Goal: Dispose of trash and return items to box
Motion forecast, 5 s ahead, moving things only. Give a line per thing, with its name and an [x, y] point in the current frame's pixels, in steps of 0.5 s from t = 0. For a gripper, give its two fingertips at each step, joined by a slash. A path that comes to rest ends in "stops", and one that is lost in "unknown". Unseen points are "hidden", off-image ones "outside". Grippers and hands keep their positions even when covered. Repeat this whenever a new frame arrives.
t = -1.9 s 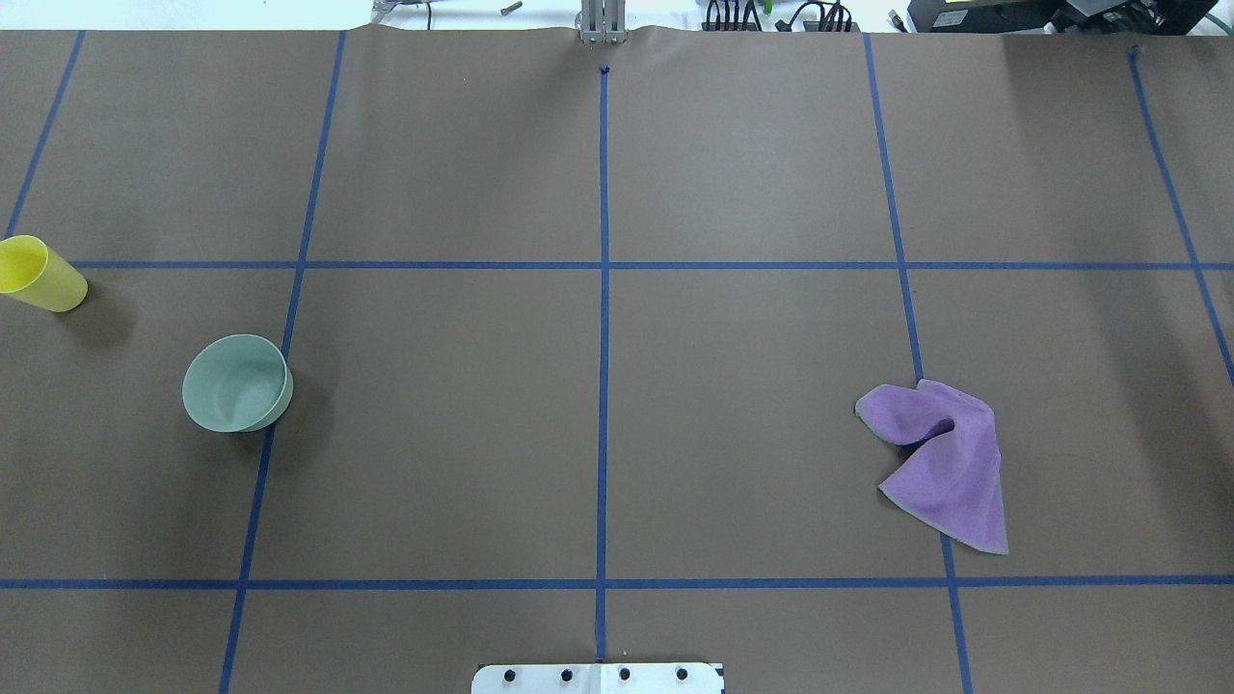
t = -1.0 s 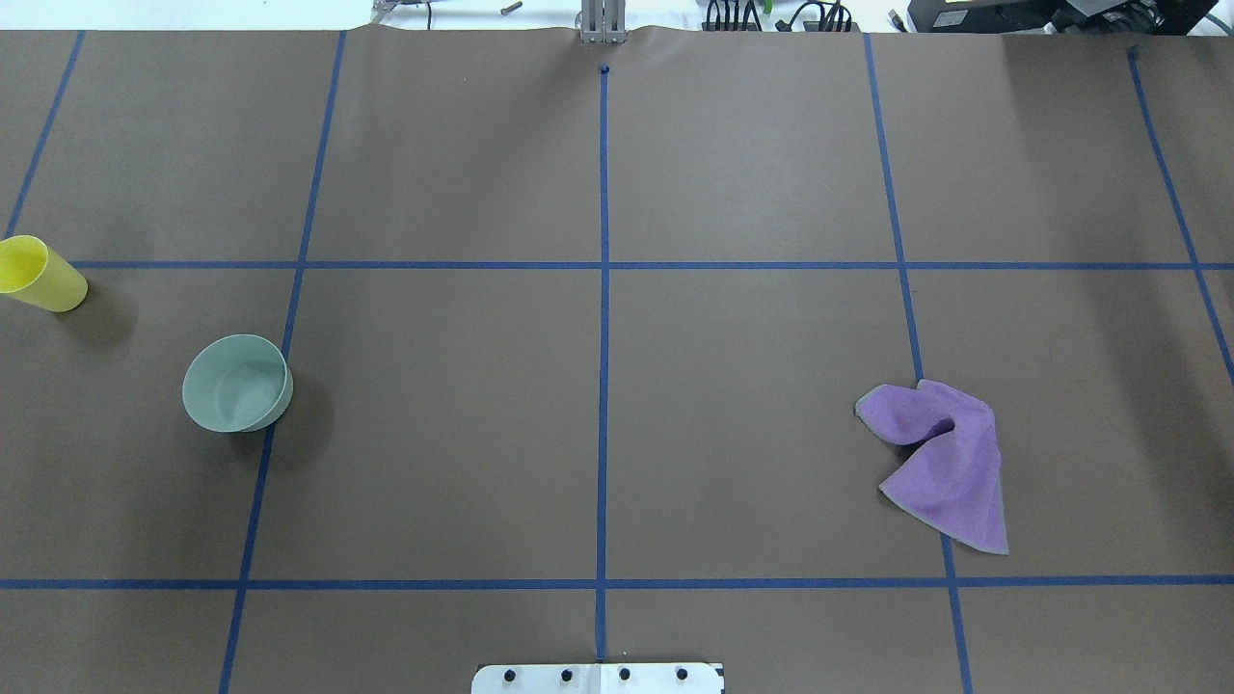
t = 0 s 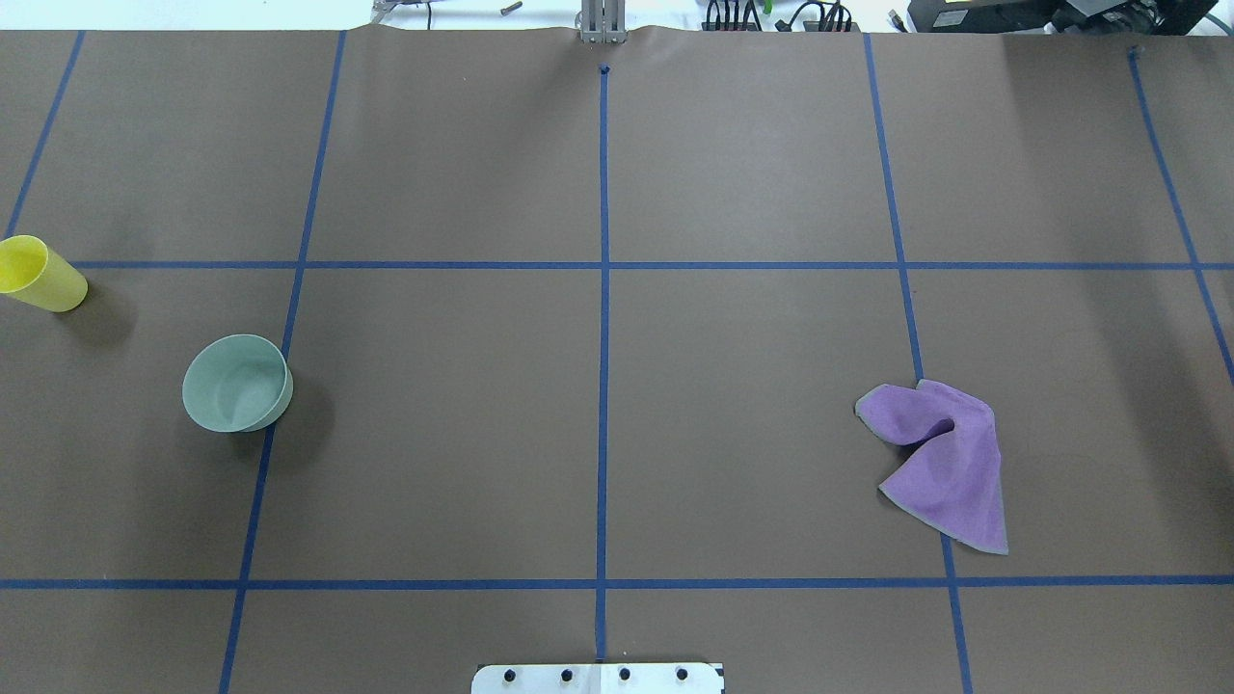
robot's left gripper: outside outside outside outside outside outside/[12, 231] outside/[23, 255] outside/[33, 280] [26, 296]/[27, 295] outside outside

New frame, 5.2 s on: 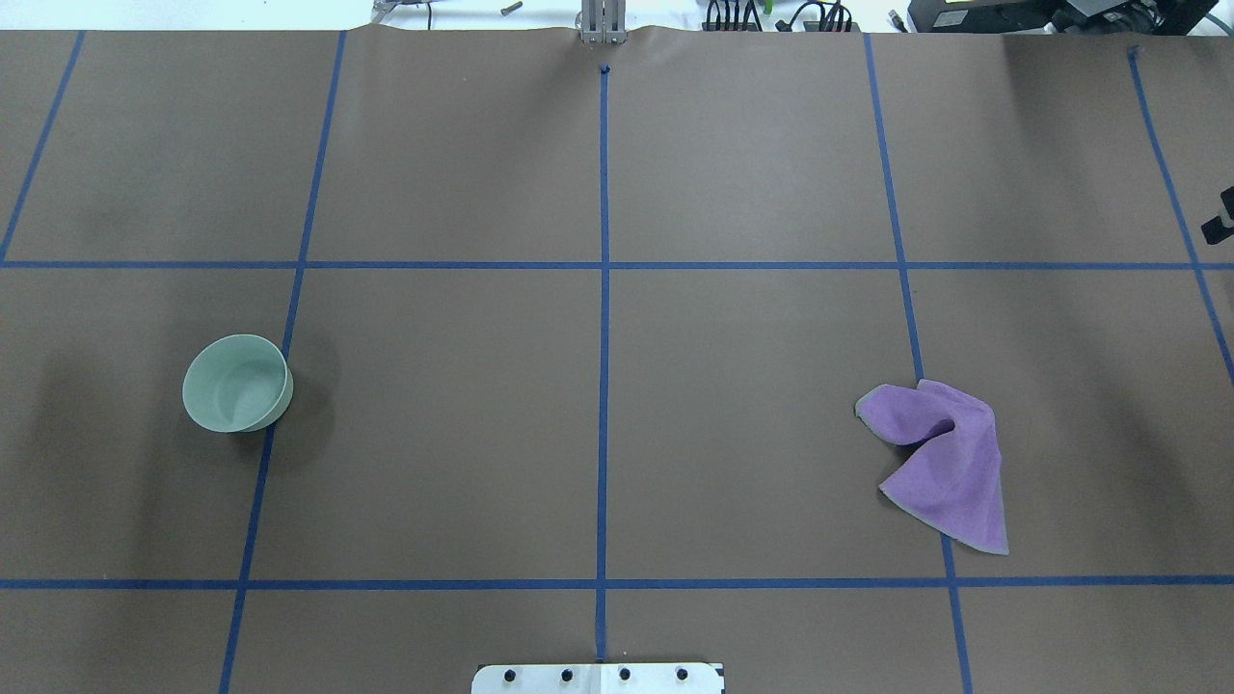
robot's right gripper: [1207, 236]/outside [1102, 268]/[1183, 273] [1073, 298]/[1156, 302] [1070, 308]/[1153, 310] [1068, 311]/[1151, 313] [1058, 319]/[1140, 320] [1048, 326]/[1131, 325] [997, 351]/[1077, 352] [932, 389]/[1010, 401] [923, 414]/[994, 425] [957, 407]/[965, 408]

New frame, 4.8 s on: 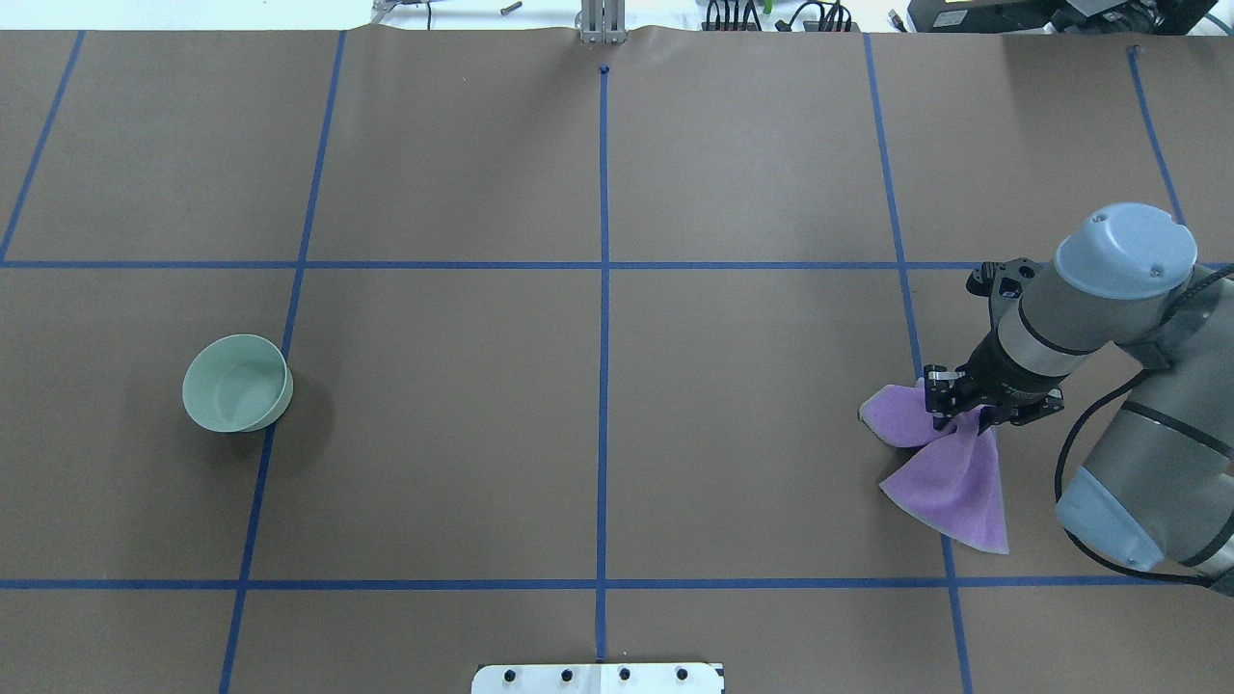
pale green bowl: [237, 384] [237, 384] [237, 384] [237, 384] [237, 384] [237, 384] [245, 369] [263, 364] [254, 337] [228, 294] [129, 230]
purple cloth: [943, 463] [971, 413] [1081, 339] [1161, 285] hidden hidden hidden hidden hidden hidden hidden
robot's left gripper: outside outside/[57, 206] [90, 283]/[155, 265] [130, 359]/[196, 345] [154, 385]/[217, 371] [182, 380]/[217, 373] [206, 374]/[210, 373] [217, 375]/[219, 374] [226, 379]/[228, 378] [182, 320]/[184, 319] [105, 264]/[106, 263]
robot's right gripper: [938, 419]/[974, 424] [981, 375]/[986, 376] [1098, 293]/[1104, 294] outside outside outside outside outside outside outside outside

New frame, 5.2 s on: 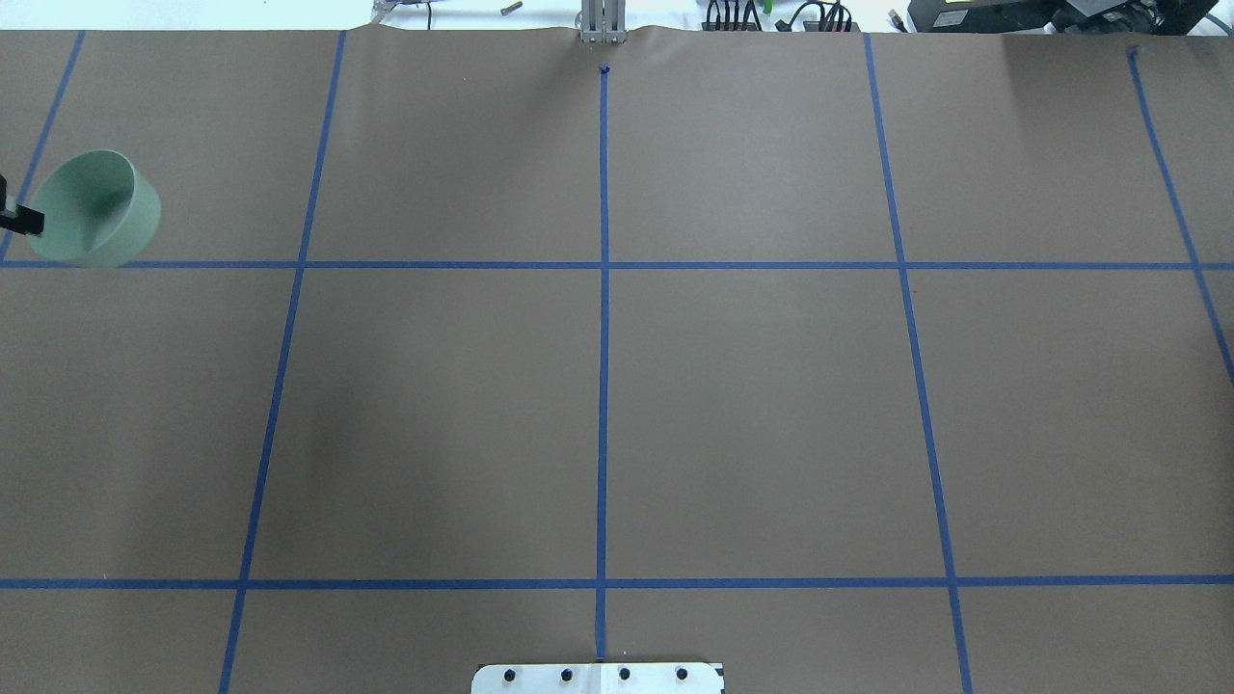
robot's left gripper: [60, 240]/[61, 239] outside outside outside outside outside outside outside outside outside outside

